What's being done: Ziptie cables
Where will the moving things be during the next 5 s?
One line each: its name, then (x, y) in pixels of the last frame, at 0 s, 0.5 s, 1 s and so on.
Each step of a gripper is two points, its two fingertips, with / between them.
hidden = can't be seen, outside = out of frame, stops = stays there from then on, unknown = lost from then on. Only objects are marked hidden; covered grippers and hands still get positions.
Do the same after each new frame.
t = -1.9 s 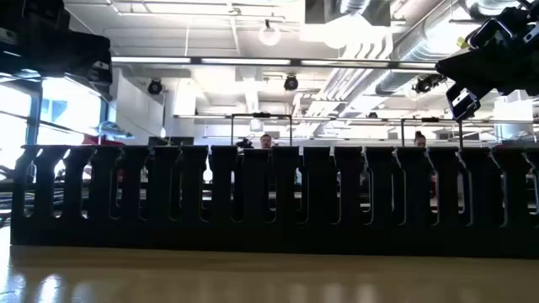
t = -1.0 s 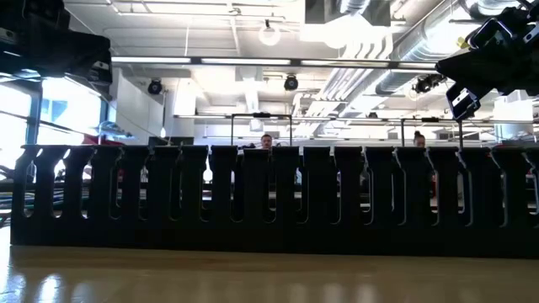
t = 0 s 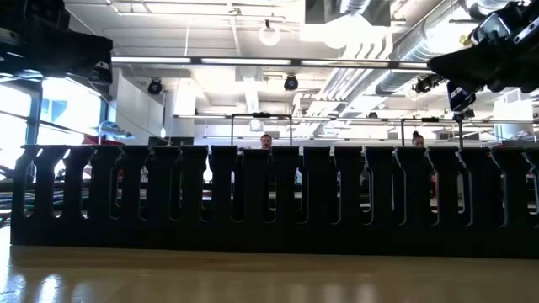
black slotted cable duct: (282, 200) (282, 200) (282, 200) (282, 200) (299, 178) (278, 128) (253, 145) (243, 178) (238, 182) stops
robot's left gripper: (110, 43)/(109, 43) (127, 33)/(126, 33) (133, 34)/(132, 34) (134, 51)/(133, 51) (133, 66)/(132, 65) (133, 67)/(133, 66) (131, 66)/(131, 66) (131, 66)/(131, 66) (129, 66)/(129, 66) (130, 68)/(130, 68) (138, 72)/(138, 71)
robot's right gripper: (428, 64)/(428, 64) (446, 3)/(446, 3) (395, 40)/(395, 40) (352, 131)/(328, 151) (355, 208)/(350, 208) (258, 89)/(258, 89) (248, 149)/(248, 149) (232, 162)/(232, 160) (264, 131)/(262, 134) (260, 134)/(258, 138) (240, 180)/(233, 175)

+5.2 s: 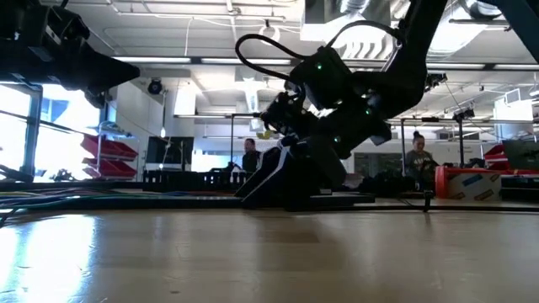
long black duct cover: (219, 202) (229, 198) (259, 179) (332, 134) (296, 111) (232, 163) (223, 177) (228, 183) (234, 189) stops
bundle of multicolored wires: (84, 200) (84, 199) (90, 199) (120, 211) (131, 218) stops
robot's left gripper: (138, 72)/(138, 71) (138, 72)/(138, 71) (139, 68)/(138, 68) (138, 72)/(138, 72) (139, 60)/(139, 59) (133, 35)/(133, 35) (134, 44)/(133, 43) (134, 45)/(133, 44) (134, 47)/(133, 47) (134, 50)/(134, 50) (137, 76)/(137, 75)
robot's right gripper: (246, 209)/(237, 202) (250, 243)/(246, 235) (300, 171)/(287, 176) (402, 124)/(386, 137) (308, 114)/(303, 115) (242, 173)/(243, 169) (232, 176)/(234, 173) (247, 181)/(245, 179) (256, 185)/(257, 184) (254, 184)/(254, 183) (293, 187)/(293, 187)

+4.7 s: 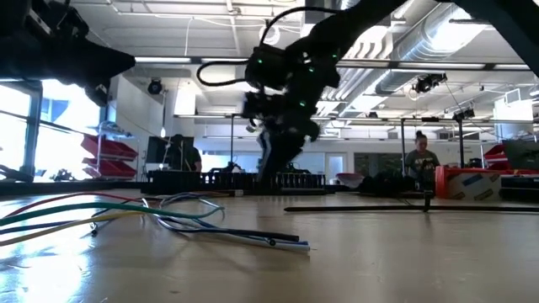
bundle of multicolored wires: (131, 218) (131, 218) (131, 218) (131, 218) (131, 218) (132, 214) (138, 208) (164, 210) (176, 210) (185, 210) (191, 210)
robot's left gripper: (134, 61)/(133, 61) (149, 90)/(149, 89) (218, 144)/(221, 142) (232, 193)/(240, 197) (232, 176)/(238, 177) (225, 185)/(226, 185) (226, 112)/(226, 112) (334, 103)/(334, 103) (382, 93)/(382, 93) (383, 97)/(383, 97) (382, 100)/(382, 100)
robot's right gripper: (264, 187)/(263, 187) (293, 168)/(293, 168) (314, 151)/(314, 151) (345, 131)/(345, 131) (358, 116)/(358, 116) (372, 101)/(372, 101) (371, 102)/(371, 102) (424, 35)/(424, 35) (435, 35)/(431, 43) (390, 102)/(392, 106) (384, 97)/(384, 97)

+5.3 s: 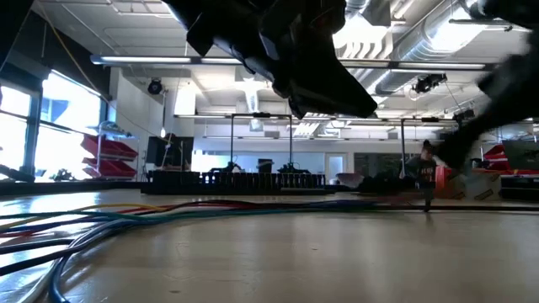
bundle of multicolored wires: (209, 212) (219, 213) (219, 213) (212, 208) (205, 192) (211, 173) (248, 99) (280, 168) (293, 210) (285, 210) (285, 210)
black zip tie: (416, 208) (406, 207) (406, 207) (406, 207) (406, 207) (406, 207) (406, 207) (406, 207) (406, 207) (406, 207) (396, 195)
robot's left gripper: (371, 114)/(373, 108) (357, 130)/(359, 124) (253, 183)/(250, 188) (201, 84)/(200, 79) (297, 22)/(302, 25) (311, 90)/(326, 108) (190, 170)/(190, 177) (83, 200)/(82, 201) (58, 173)/(49, 183) (95, 134)/(89, 140) (104, 131)/(97, 136)
robot's right gripper: (480, 139)/(480, 139) outside (484, 154)/(464, 161) (466, 227)/(460, 223) (373, 80)/(373, 80) (376, 48)/(376, 49) (492, 4)/(492, 4) (517, 182)/(515, 182) outside/(530, 181) (442, 192)/(427, 182) (431, 207)/(428, 204)

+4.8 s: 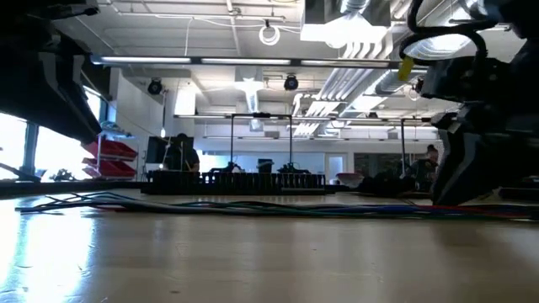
bundle of multicolored wires: (285, 210) (285, 210) (285, 210) (285, 210) (285, 210) (284, 210) (281, 209) (277, 209) (273, 209) stops
black zip tie: (406, 207) (381, 176) (376, 158) (349, 120) (326, 105) (309, 100) (287, 115) (261, 147) (239, 174) (234, 182) (226, 191)
robot's left gripper: (103, 132)/(96, 137) (112, 124)/(107, 129) (148, 120)/(144, 124) (156, 129)/(150, 132) (193, 159)/(170, 170) (191, 242)/(178, 250) (202, 219)/(202, 219) (207, 196)/(207, 196) (211, 147)/(202, 143) (251, 156)/(242, 159) (250, 153)/(250, 153)
robot's right gripper: (440, 206)/(433, 201) (414, 184)/(413, 184) (393, 90)/(393, 90) outside outside outside outside outside (244, 108)/(244, 108) (236, 110)/(236, 110) (242, 121)/(242, 121)

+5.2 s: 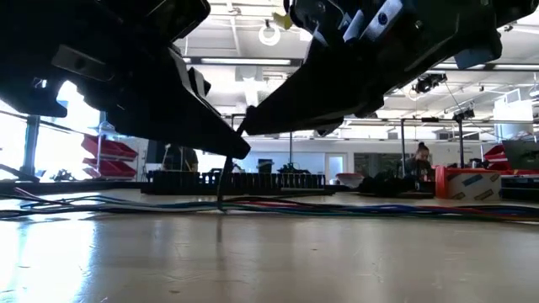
black zip tie: (221, 195) (216, 202) (216, 202) (215, 203) (213, 205) (218, 195) (224, 184) (227, 180) (227, 173) (221, 181) (222, 179)
robot's left gripper: (249, 152)/(249, 152) (211, 152)/(211, 152) (209, 154)/(209, 154) (208, 155)/(208, 155) (208, 154)/(208, 154) (208, 153)/(208, 153) (214, 145)/(214, 145) (226, 133)/(226, 133) (237, 152)/(237, 152) (237, 153)/(237, 153) (241, 155)/(241, 155)
robot's right gripper: (246, 129)/(246, 130) (243, 121)/(254, 131) (252, 183)/(266, 188) (244, 196)/(255, 203) (248, 202)/(249, 203) (236, 184)/(236, 184) (227, 137)/(227, 137) (242, 142)/(242, 142) (243, 112)/(243, 112) (223, 19)/(230, 56) (208, 60)/(219, 89)

